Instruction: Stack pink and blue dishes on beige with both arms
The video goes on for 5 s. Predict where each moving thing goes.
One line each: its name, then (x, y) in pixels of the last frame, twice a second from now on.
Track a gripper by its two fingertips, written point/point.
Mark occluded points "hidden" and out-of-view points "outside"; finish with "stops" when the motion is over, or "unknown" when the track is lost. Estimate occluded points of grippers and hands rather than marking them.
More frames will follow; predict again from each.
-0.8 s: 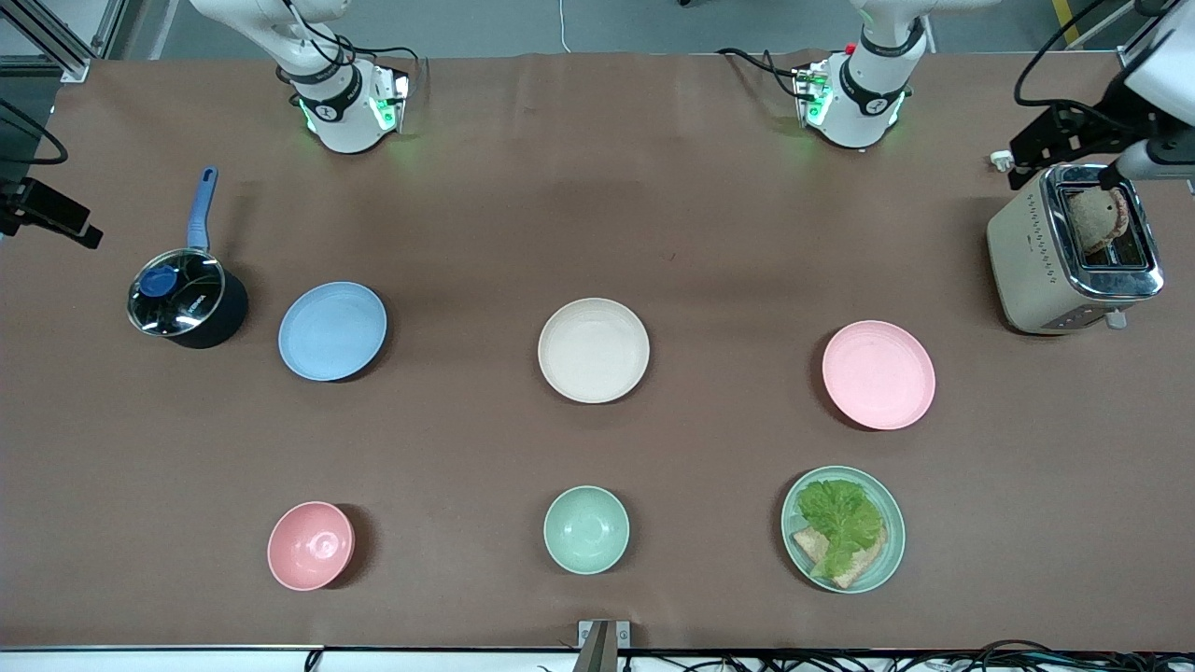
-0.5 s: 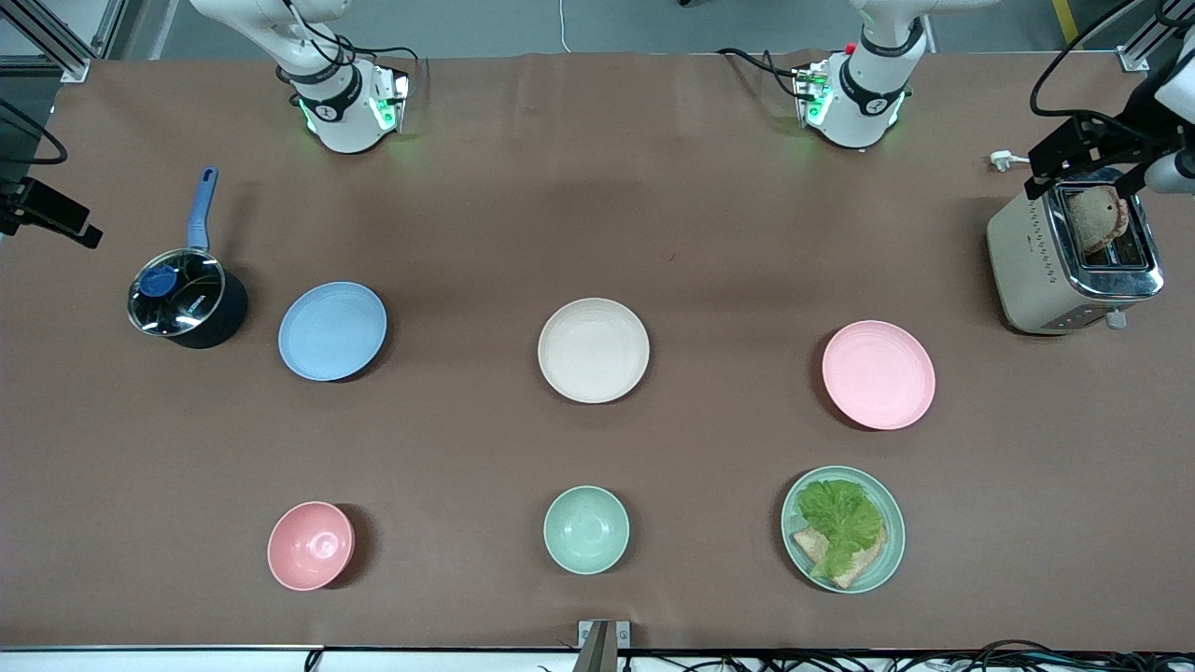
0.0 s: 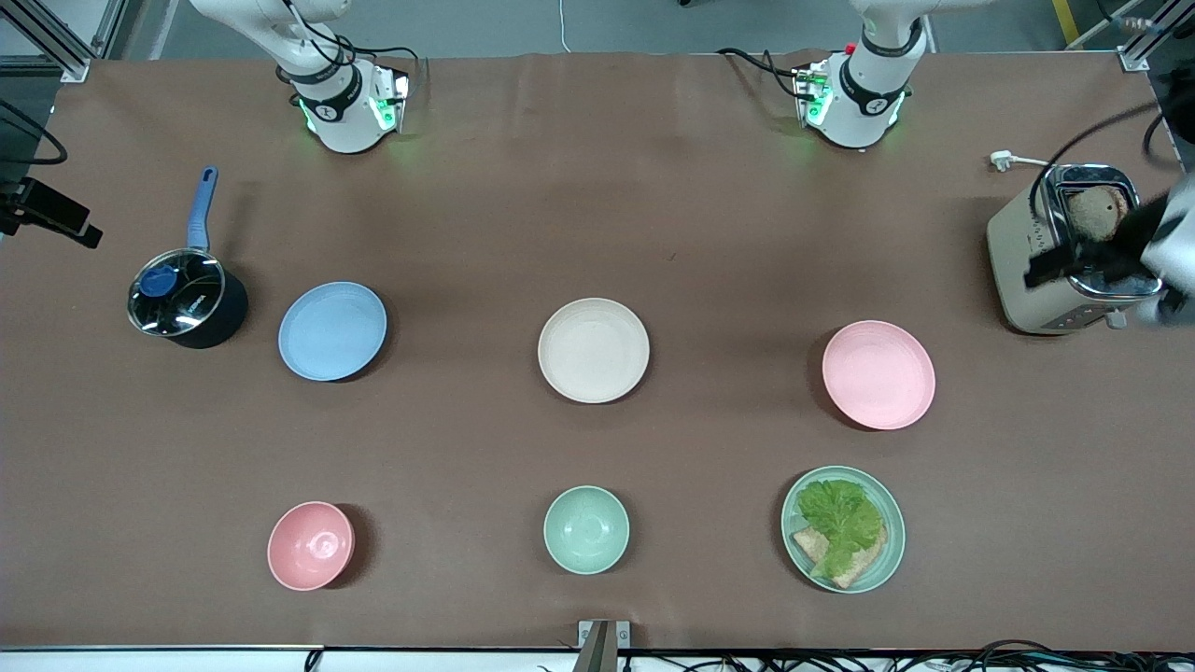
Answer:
pink plate: (878, 373) (878, 373) (878, 373) (878, 373) (881, 384) (793, 376) (688, 358) (622, 347) (607, 347) stops
blue plate: (332, 330) (332, 330) (332, 330) (332, 330) (332, 330) (332, 330) (335, 334) (329, 335) (314, 332) (369, 335) (490, 341)
robot's left gripper: (1028, 287)/(1099, 283) (982, 362)/(1032, 371) (932, 376)/(964, 389) (916, 381)/(931, 387) (926, 397)/(928, 398) (862, 388)/(864, 389) (724, 349)/(726, 349) (658, 338)/(660, 338) (649, 340)/(654, 339) (657, 360)/(691, 357) (844, 387)/(909, 380)
robot's right gripper: (20, 229)/(96, 241) (73, 269)/(144, 271) (178, 333)/(230, 324) (243, 364)/(285, 349) (251, 367)/(291, 351) (267, 364)/(297, 352) (283, 361)/(302, 353) (292, 354)/(295, 352) (255, 348)/(257, 347) (307, 342)/(310, 342) (437, 343)/(440, 343)

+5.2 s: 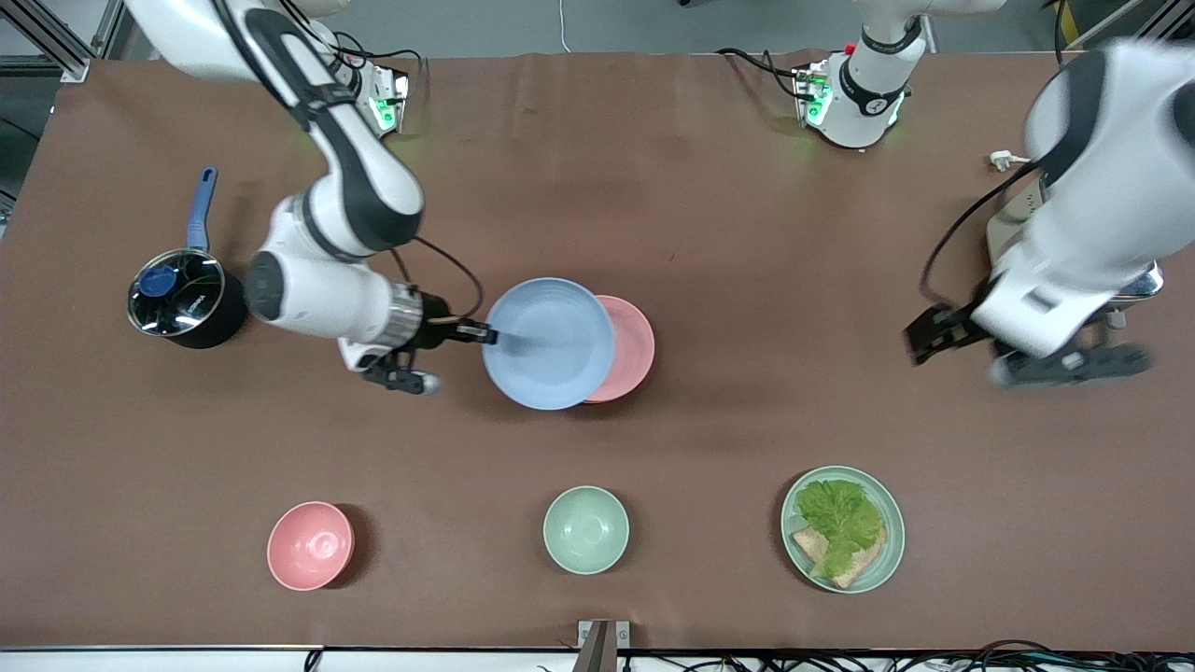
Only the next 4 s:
blue plate: (549, 343) (585, 340) stops
robot's left gripper: (915, 358)/(989, 353) (1043, 253)/(1135, 253) (1042, 177)/(1133, 178) (1025, 165)/(1112, 168) (1024, 165)/(1111, 168) (1043, 167)/(1130, 168) (1038, 172)/(1124, 172) (1023, 185)/(1106, 186) (1018, 198)/(1100, 199)
robot's right gripper: (490, 337)/(493, 337) (539, 331)/(541, 331) (542, 324)/(545, 325) (544, 329)/(547, 330) (533, 332)/(553, 336) (458, 323)/(504, 328) (250, 303)/(310, 316) (39, 253)/(113, 271) (13, 236)/(86, 253)

